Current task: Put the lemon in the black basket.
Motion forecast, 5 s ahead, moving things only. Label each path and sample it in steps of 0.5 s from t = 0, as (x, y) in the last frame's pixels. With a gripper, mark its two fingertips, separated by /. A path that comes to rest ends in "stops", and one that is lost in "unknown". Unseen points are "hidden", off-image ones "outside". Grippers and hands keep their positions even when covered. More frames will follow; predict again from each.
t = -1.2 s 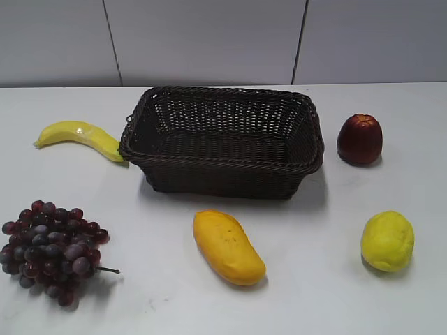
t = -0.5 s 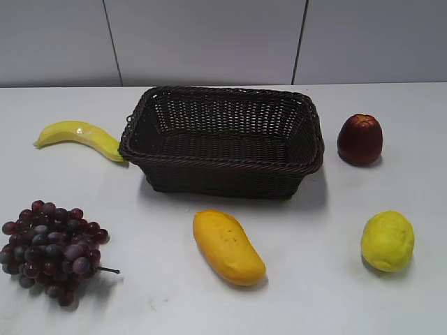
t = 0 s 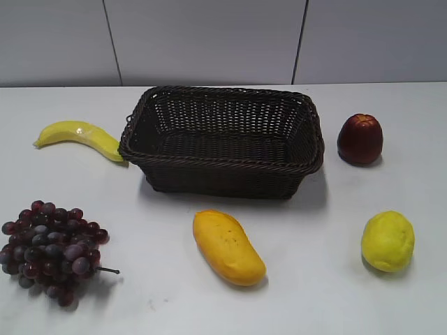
yellow lemon: (388, 241) (390, 236) (392, 231) (379, 219) (306, 182) (234, 145) (194, 137) (175, 145) (179, 144) stops
robot's right gripper: outside (423, 186)/outside (373, 219)/(423, 235) (367, 223)/(411, 236) (311, 32)/(350, 43) (233, 77)/(272, 81) (270, 26)/(312, 17) (380, 39)/(429, 24) outside outside outside

